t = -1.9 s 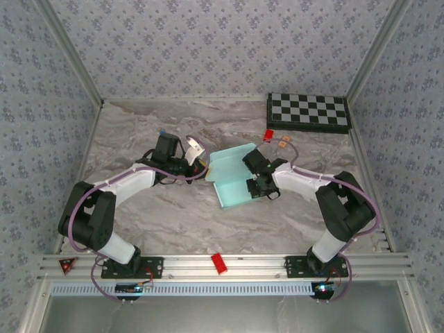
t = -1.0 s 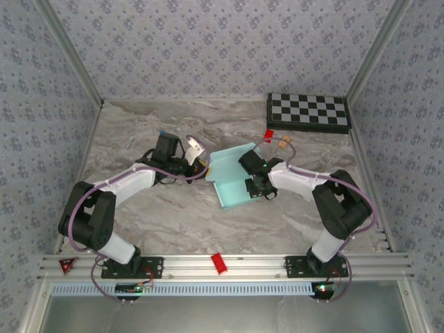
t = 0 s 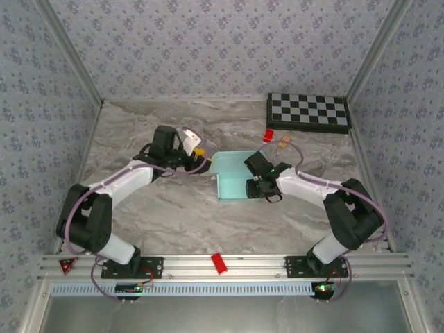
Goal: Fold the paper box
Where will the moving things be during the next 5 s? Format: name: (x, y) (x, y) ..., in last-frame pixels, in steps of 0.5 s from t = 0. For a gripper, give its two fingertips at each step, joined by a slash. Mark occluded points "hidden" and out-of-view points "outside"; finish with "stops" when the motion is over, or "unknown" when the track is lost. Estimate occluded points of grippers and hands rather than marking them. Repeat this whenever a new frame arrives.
robot's left gripper: (204, 153)/(212, 161) (173, 140)/(187, 143) (148, 133)/(160, 130) (153, 127)/(162, 125) (158, 127)/(164, 126) (164, 129)/(169, 129) (162, 128)/(167, 129) (162, 130)/(166, 130) (164, 130)/(166, 130) (165, 134)/(165, 134) (163, 130)/(163, 130)
robot's right gripper: (252, 192)/(261, 191) (258, 185)/(269, 184) (276, 182)/(287, 183) (279, 185)/(289, 186) (279, 186)/(290, 187) (279, 186)/(289, 187) (279, 186)/(289, 188) (279, 186)/(289, 188) stops

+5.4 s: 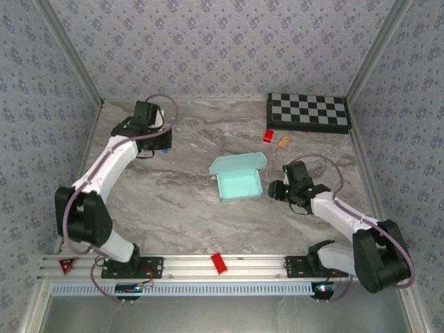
teal paper box: (239, 176) (237, 176) (234, 174) (236, 174) (237, 174) (239, 174) (239, 174) (238, 174) (234, 174) (231, 174) (228, 174)
small blue block: (164, 148) (182, 162) (206, 179) hidden hidden hidden (244, 188) (241, 186) (239, 186) (237, 185) (236, 184)
robot's left gripper: (166, 141)/(166, 141) (179, 155)/(180, 155) (207, 170)/(208, 170) (233, 174)/(233, 174) (240, 178)/(240, 178) (240, 178)/(240, 178) (237, 174)/(241, 175) (212, 159)/(219, 160) (192, 166)/(194, 166) (206, 172)/(207, 171) (198, 179)/(201, 178)
robot's right gripper: (271, 190)/(279, 192) (262, 189)/(269, 191) (258, 189)/(265, 190) (270, 183)/(277, 185) (275, 185)/(282, 186) (276, 185)/(283, 187) (276, 185)/(283, 187) (272, 186)/(279, 188) (271, 182)/(275, 184) (265, 176)/(269, 177) (255, 169)/(259, 170)

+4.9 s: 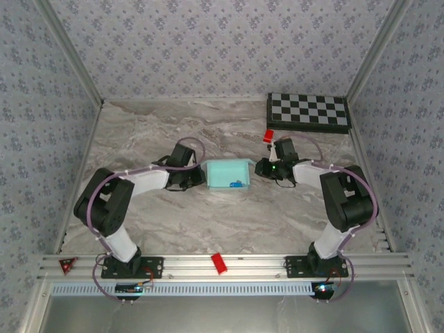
teal paper box: (228, 174) (227, 174) (227, 174) (227, 174) (227, 173) (227, 172) (226, 171) (226, 169) (227, 167) (228, 165) (228, 163)
robot's left gripper: (201, 180)/(203, 179) (182, 174)/(188, 173) (170, 174)/(184, 177) (184, 172)/(196, 181) (193, 164)/(202, 173) (198, 162)/(204, 168) (201, 160)/(203, 163) (203, 157)/(204, 159) (205, 155)/(206, 156) (206, 153)/(207, 154) (205, 151)/(207, 152)
robot's right gripper: (257, 170)/(260, 171) (262, 166)/(269, 167) (262, 171)/(272, 167) (256, 172)/(264, 165) (251, 168)/(259, 160) (248, 163)/(253, 157) (247, 162)/(250, 158) (246, 160)/(249, 158) (248, 159)/(250, 158) (249, 157)/(251, 156) (249, 155)/(251, 154)

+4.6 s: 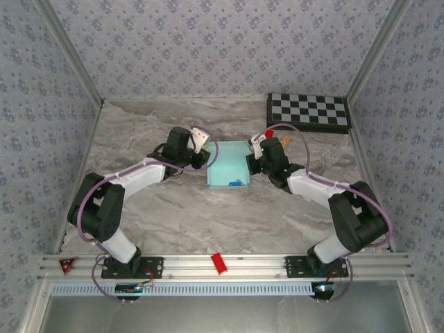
teal paper box: (228, 164) (228, 162) (227, 160) (225, 157) stops
small blue block: (235, 183) (234, 182) (233, 179) (230, 176) (230, 172) stops
robot's left gripper: (205, 152)/(207, 153) (205, 151)/(206, 151) (204, 148)/(205, 148) (203, 145)/(205, 145) (203, 142)/(205, 142) (204, 139)/(206, 139) (203, 140)/(206, 140) (205, 140)/(205, 140) (204, 139)/(205, 139) (204, 140)/(206, 140) (205, 142)/(207, 142)
robot's right gripper: (250, 156)/(251, 156) (249, 154)/(251, 154) (247, 151)/(249, 151) (246, 149)/(247, 149) stops

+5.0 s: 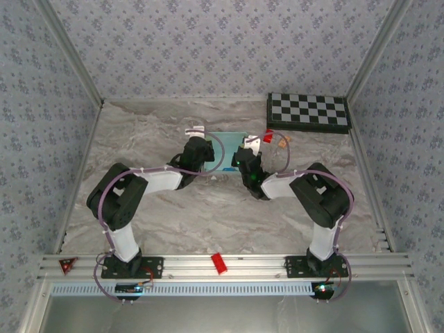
teal paper box: (225, 153) (225, 156) (224, 158) (224, 161) stops
robot's left gripper: (205, 142)/(207, 142) (205, 148)/(208, 148) (205, 149)/(206, 149) (205, 152)/(206, 152) (204, 155)/(205, 155) (201, 159)/(205, 159) (198, 163)/(203, 163) (195, 158)/(202, 158) (175, 158)/(185, 158) (167, 154)/(181, 157) (177, 144)/(183, 145)
robot's right gripper: (244, 146)/(244, 146) (243, 149)/(244, 149) (243, 151)/(243, 151) (242, 155)/(243, 155) (242, 158)/(243, 158) (245, 161)/(247, 161) (245, 162)/(250, 163) (246, 158)/(256, 158) (253, 165)/(265, 164) (263, 167)/(272, 165) (256, 164)/(262, 162)

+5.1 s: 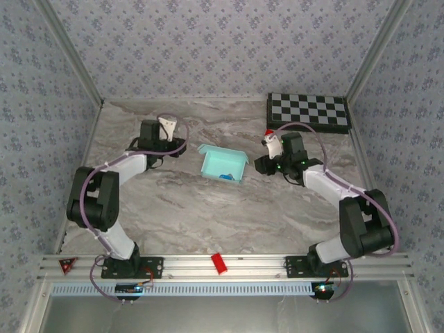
robot's left gripper: (179, 142)/(185, 143) (192, 147)/(197, 148) (194, 149)/(199, 149) (197, 151)/(201, 152) (197, 155)/(201, 155) (197, 157)/(201, 157) (196, 156)/(200, 157) (195, 157)/(199, 158) (195, 160)/(199, 161) (192, 155)/(197, 156) (182, 153)/(187, 154)
robot's right gripper: (256, 163)/(261, 161) (249, 158)/(254, 157) (247, 159)/(252, 157) (245, 155)/(250, 154) (245, 152)/(249, 152) (243, 151)/(248, 151) (241, 151)/(246, 152) (240, 153)/(244, 153) (240, 158)/(245, 159) (242, 159)/(246, 159) (249, 155)/(254, 155)

